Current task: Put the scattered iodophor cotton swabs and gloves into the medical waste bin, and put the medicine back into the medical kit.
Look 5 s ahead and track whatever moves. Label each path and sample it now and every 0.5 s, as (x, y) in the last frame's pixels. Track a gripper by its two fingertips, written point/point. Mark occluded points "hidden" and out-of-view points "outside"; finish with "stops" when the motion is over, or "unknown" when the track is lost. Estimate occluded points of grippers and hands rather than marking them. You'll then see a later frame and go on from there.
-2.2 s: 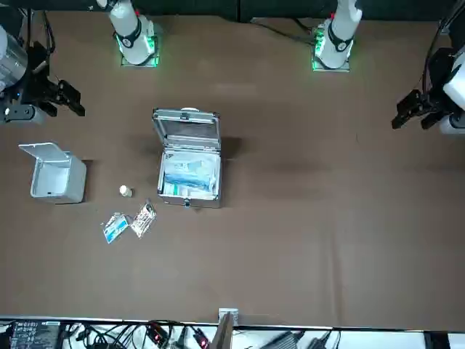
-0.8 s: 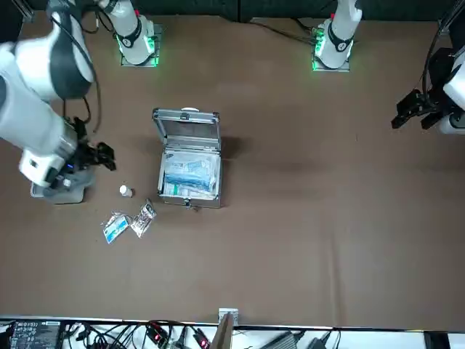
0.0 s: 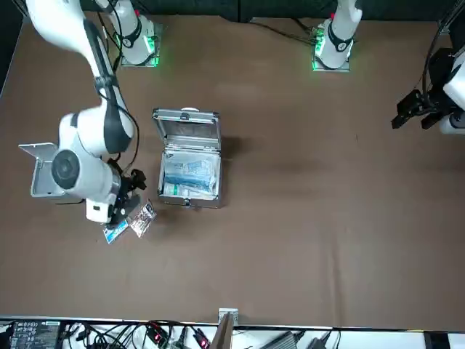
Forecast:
blue and white glove packet: (116, 228) (116, 228) (116, 228) (116, 228) (116, 228) (116, 228) (115, 228) (114, 229) hidden hidden (46, 194)
left gripper: (144, 188)/(125, 191) (143, 200)/(125, 206) (137, 207)/(121, 214) (134, 210)/(118, 217) (130, 212)/(118, 219) (125, 215)/(118, 219) (123, 217)/(120, 219) (119, 215)/(115, 217) (108, 211)/(105, 213) (97, 206)/(94, 209) (69, 188)/(65, 191)

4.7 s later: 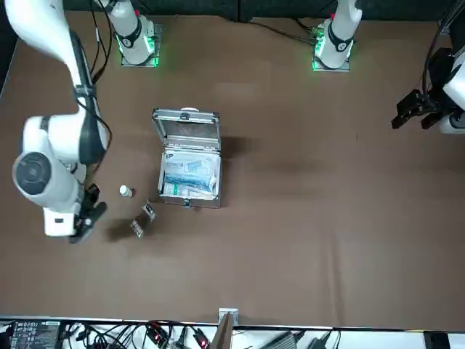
blue and white glove packet: hidden (46, 194) (39, 184) (46, 182) (48, 178) (48, 177) (53, 176) (62, 176) (62, 176) hidden (62, 176)
left gripper: (94, 205)/(90, 207) (56, 180)/(53, 182) (43, 168)/(39, 170) (53, 168)/(49, 170) (53, 163)/(49, 165) (52, 161)/(48, 164) (56, 163)/(48, 164) (75, 177)/(59, 171) (109, 197)/(94, 187) (142, 210)/(130, 200) (155, 214)/(142, 205)

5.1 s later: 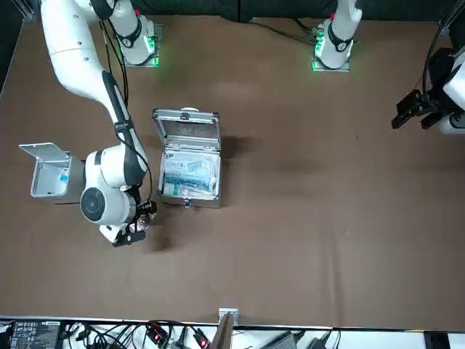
clear packet of cotton swabs: (143, 219) (143, 219) (143, 219) (143, 219) (143, 219) (143, 219) (143, 219) (143, 219) (143, 221) (139, 225) (121, 224)
left gripper: (155, 214)/(142, 204) (154, 214)/(141, 204) (155, 213)/(142, 204) (154, 212)/(145, 206) (153, 211)/(146, 206) (153, 210)/(148, 206) (152, 209)/(149, 206) (152, 209)/(149, 207) (152, 209)/(150, 207) (149, 208)/(146, 206) (131, 205)/(128, 202)

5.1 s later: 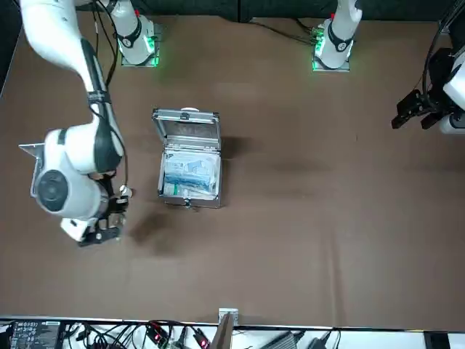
clear packet of cotton swabs: (118, 223) (68, 196) (49, 176) (52, 173) (60, 183) (61, 185) hidden hidden (61, 185) stops
left gripper: (127, 204)/(125, 201) (76, 182)/(74, 179) (54, 164)/(54, 161) (56, 160)/(55, 157) (59, 166)/(58, 161) (71, 179)/(70, 173) (95, 191)/(93, 185) (117, 200)/(115, 193) (134, 198)/(133, 190) (133, 196)/(132, 186) (132, 195)/(131, 186)

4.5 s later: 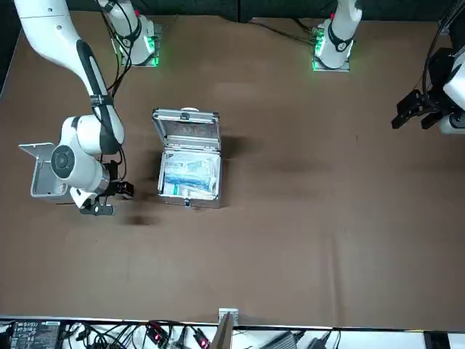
small white medicine bottle: (126, 191) (126, 192) (126, 192) (128, 199) (150, 203) (178, 194) (184, 191) (190, 188) (190, 190) stops
left gripper: (133, 196)/(132, 186) (132, 195)/(131, 186) (131, 194)/(130, 186) (132, 200)/(131, 192) (153, 203)/(152, 195) (180, 195)/(181, 187) (187, 193)/(189, 185) (193, 191)/(196, 183) (194, 194)/(198, 185) (194, 199)/(198, 190) (182, 202)/(185, 192)

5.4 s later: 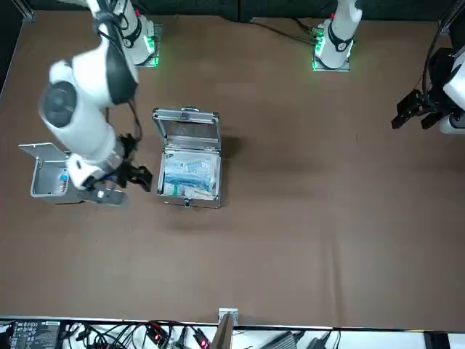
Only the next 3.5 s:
left gripper: (148, 191)/(150, 180) (104, 165)/(94, 157) (84, 144)/(60, 142) (78, 130)/(49, 129) (79, 118)/(52, 117) (81, 114)/(53, 114) stops

